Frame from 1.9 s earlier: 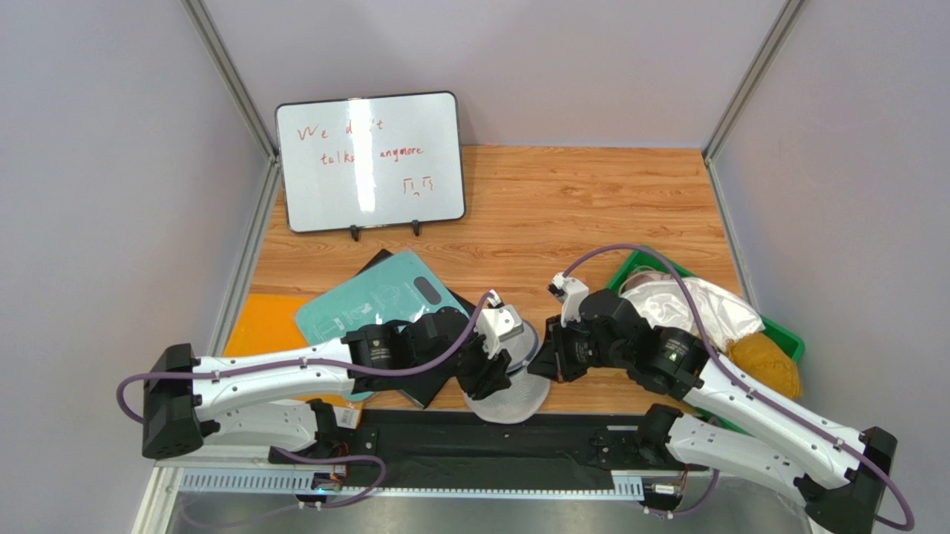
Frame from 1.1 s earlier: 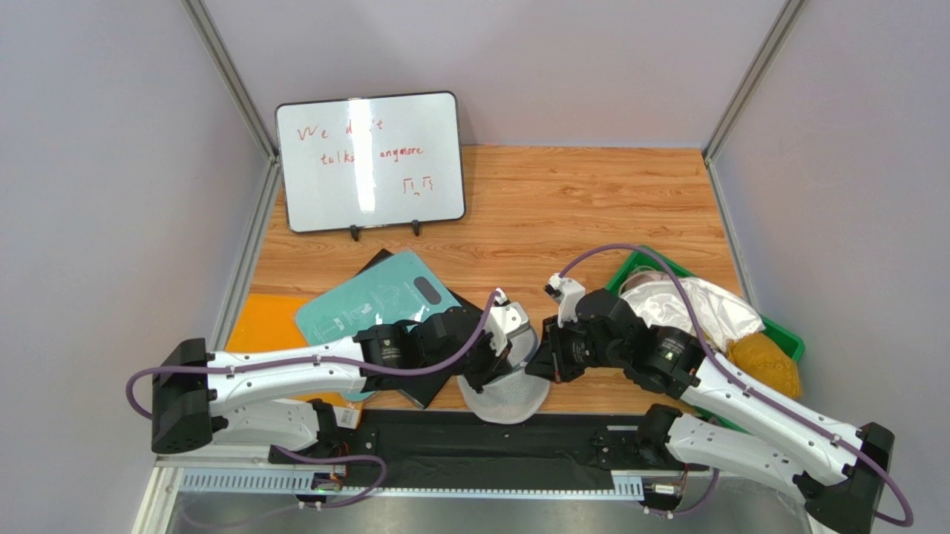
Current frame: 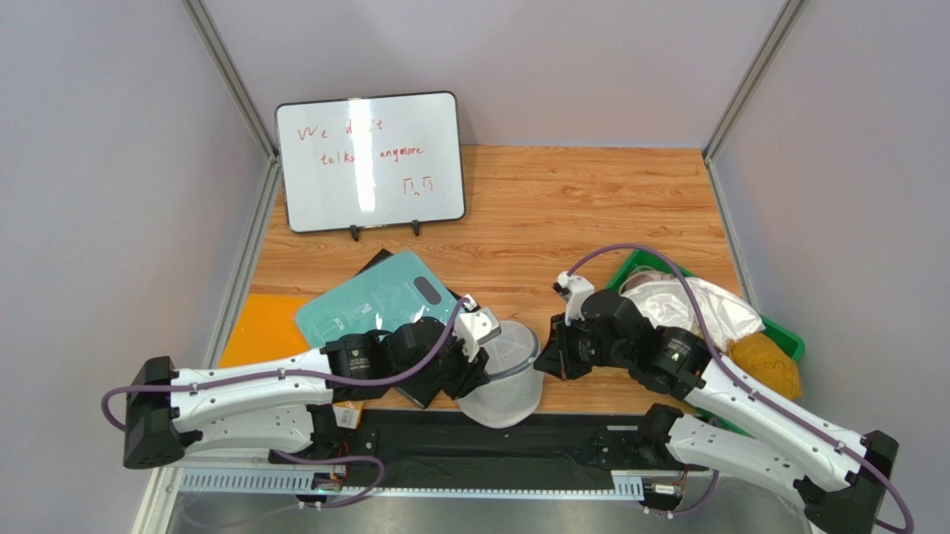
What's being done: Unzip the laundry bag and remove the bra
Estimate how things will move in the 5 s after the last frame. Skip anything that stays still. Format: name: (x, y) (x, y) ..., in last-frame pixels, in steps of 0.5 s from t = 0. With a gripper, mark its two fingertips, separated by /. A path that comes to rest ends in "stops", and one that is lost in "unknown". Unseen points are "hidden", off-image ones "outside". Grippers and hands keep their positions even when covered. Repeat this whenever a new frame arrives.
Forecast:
robot's left gripper: (483, 367)/(491, 378) (507, 354)/(519, 376) (509, 357)/(522, 379) (509, 367)/(515, 377) (513, 372)/(513, 372) (502, 372)/(502, 372) (508, 360)/(508, 360) (491, 358)/(497, 369) (488, 349)/(503, 378) (511, 361)/(519, 379) (515, 375)/(515, 375)

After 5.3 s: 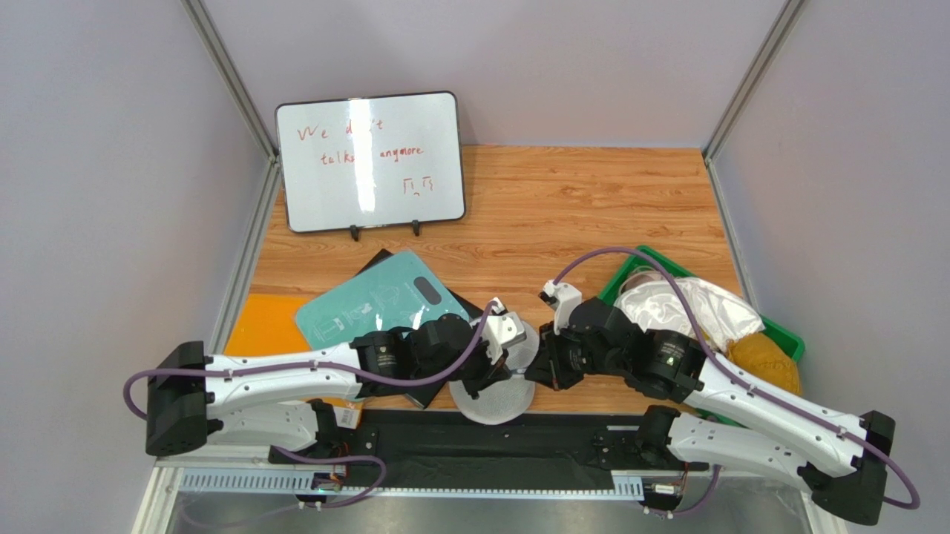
robot's left gripper: (510, 374)/(510, 374) (495, 373)/(495, 373) (485, 371)/(485, 371) (492, 361)/(503, 380) (505, 366)/(514, 382) (508, 375)/(508, 375) (497, 372)/(497, 372) (490, 370)/(490, 370) (497, 374)/(497, 374) (504, 369)/(518, 393) (457, 333)/(486, 350)
robot's right gripper: (528, 374)/(528, 374) (533, 372)/(533, 372) (530, 373)/(530, 373) (523, 376)/(523, 376) (519, 379)/(519, 379) (521, 377)/(521, 377) (525, 373)/(526, 373) (528, 367)/(528, 367) (532, 369)/(537, 366) (538, 370)/(570, 357) (531, 370)/(561, 357)

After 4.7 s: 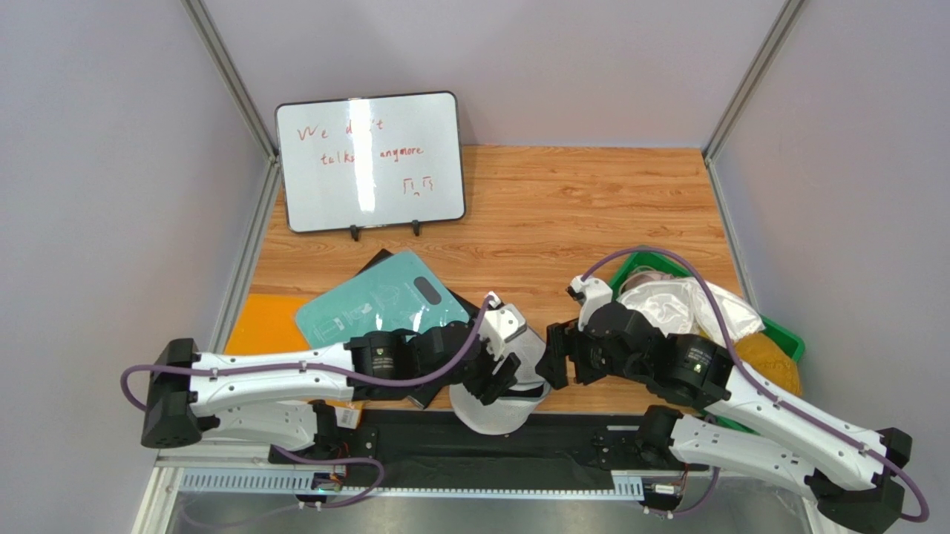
white mesh laundry bag: (497, 377) (497, 377) (497, 378) (497, 378) (495, 379) (494, 380) (495, 379) (496, 361) (492, 312) (498, 317) (506, 319)
black bra: (505, 384) (503, 382) (503, 381) (502, 381) (499, 379) (497, 378) (498, 376) (498, 358) (490, 317) stops
robot's left gripper: (497, 354)/(516, 379) (431, 339)/(463, 349) (441, 347)/(471, 352) (451, 346)/(478, 350) (454, 354)/(463, 355) (455, 358)/(455, 358) (458, 357)/(458, 357) (474, 319)/(474, 319) (438, 337)/(438, 337) (434, 336)/(434, 336) (446, 323)/(446, 323)
robot's right gripper: (538, 369)/(569, 357) (520, 374)/(549, 359) (502, 379)/(530, 360) (502, 378)/(529, 359) (492, 377)/(520, 356) (480, 382)/(504, 362) (494, 369)/(494, 369) (517, 316)/(517, 316) (542, 299)/(542, 299) (559, 299)/(570, 298) (541, 295)/(573, 287)

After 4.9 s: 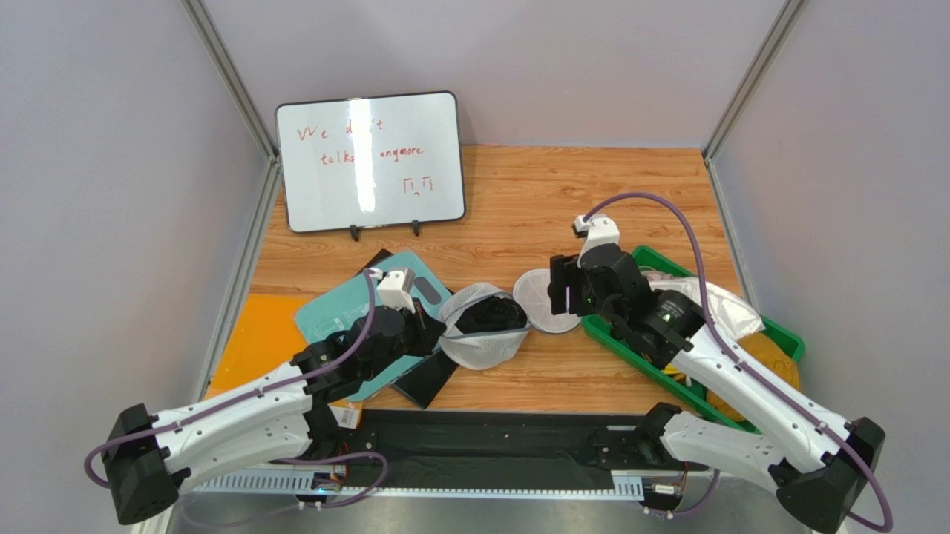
black bra: (490, 316) (490, 316) (489, 317) (489, 317) (493, 316) (505, 304) (524, 282) (580, 245) (636, 235) (666, 266) (662, 289)
robot's right gripper: (549, 291)/(582, 284) (502, 318)/(528, 307) (498, 324)/(518, 315) (502, 317)/(502, 317) (501, 312)/(501, 311) (519, 299)/(519, 299) (552, 272)/(552, 271) (613, 224)/(613, 224) (668, 228)/(668, 228) (695, 252)/(695, 252) (710, 289)/(710, 289)

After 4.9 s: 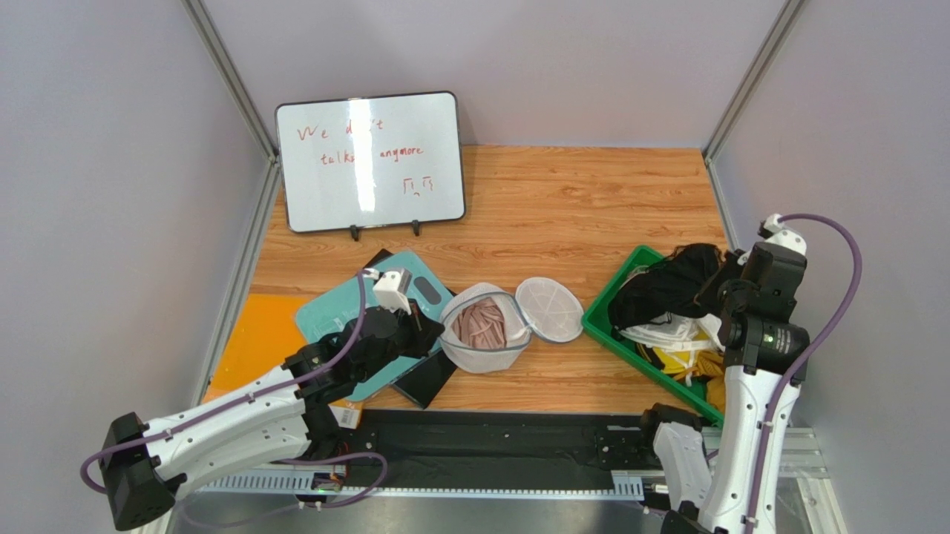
black bra: (663, 288) (651, 301) stops
robot's right gripper: (708, 287)/(708, 287) (684, 313)/(684, 313) (671, 304)/(688, 327) (675, 276)/(708, 311) (615, 264)/(653, 280) (489, 308)/(523, 300) (467, 326)/(495, 321) (454, 336)/(487, 331) (455, 341)/(463, 340) (463, 336)/(463, 336) (477, 327)/(477, 327)

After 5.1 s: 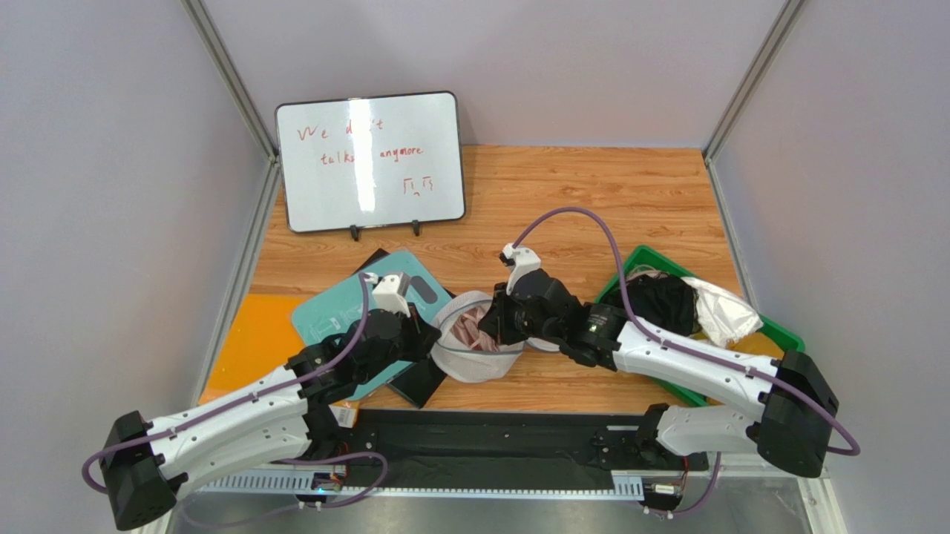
white mesh laundry bag: (500, 331) (501, 337) (505, 344) (512, 367) (518, 389) stops
pink bra: (477, 332) (481, 341) (486, 347) (495, 353) (503, 355) (525, 320) (593, 277) (679, 263) (732, 271) (711, 294) (704, 297)
robot's left gripper: (439, 330)/(439, 330) (436, 334)/(436, 334) (440, 328)/(440, 328) (471, 304)/(471, 304) (476, 316)/(476, 316) (470, 322)/(470, 322) (464, 318)/(464, 318) (459, 319)/(459, 319) (450, 322)/(450, 322) stops
robot's right gripper: (482, 325)/(482, 325) (496, 300)/(496, 300) (487, 320)/(487, 319) (489, 360)/(489, 360) (504, 334)/(504, 333) (529, 285)/(530, 285) (601, 223)/(601, 223) (724, 191)/(724, 191) (750, 239)/(750, 239) (703, 296)/(703, 296) (688, 297)/(688, 297)

